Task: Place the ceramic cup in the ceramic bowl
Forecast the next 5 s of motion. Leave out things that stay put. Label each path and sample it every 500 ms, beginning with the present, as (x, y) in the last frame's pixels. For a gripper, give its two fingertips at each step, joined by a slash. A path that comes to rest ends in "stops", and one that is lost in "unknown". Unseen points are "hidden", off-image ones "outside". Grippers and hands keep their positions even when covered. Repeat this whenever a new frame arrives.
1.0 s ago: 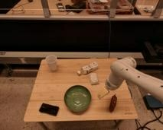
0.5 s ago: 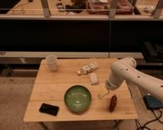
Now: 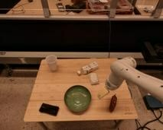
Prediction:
robot's right gripper: (113, 89)/(100, 98) (113, 89)/(100, 98) (113, 89)/(100, 98) (108, 79)/(94, 86) (91, 58)/(77, 61) (86, 54)/(73, 55) (83, 52)/(70, 53) (71, 48)/(58, 49) (67, 51)/(54, 51) (64, 55)/(50, 55) (63, 58)/(49, 57)

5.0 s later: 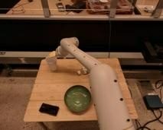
white ceramic cup: (52, 63) (52, 63) (53, 62) (61, 61) (70, 71) (79, 82) (81, 84) (79, 86) (77, 91) (78, 94) (79, 95)
robot's right gripper: (63, 58)/(49, 57) (61, 60)/(51, 60) (57, 58)/(55, 59) (67, 58)/(66, 59) (75, 64)/(75, 64) (84, 76)/(84, 77) (85, 78)/(85, 78) (82, 80)/(81, 81) (80, 84)/(79, 85) (81, 85)/(79, 92) (82, 83)/(80, 94)

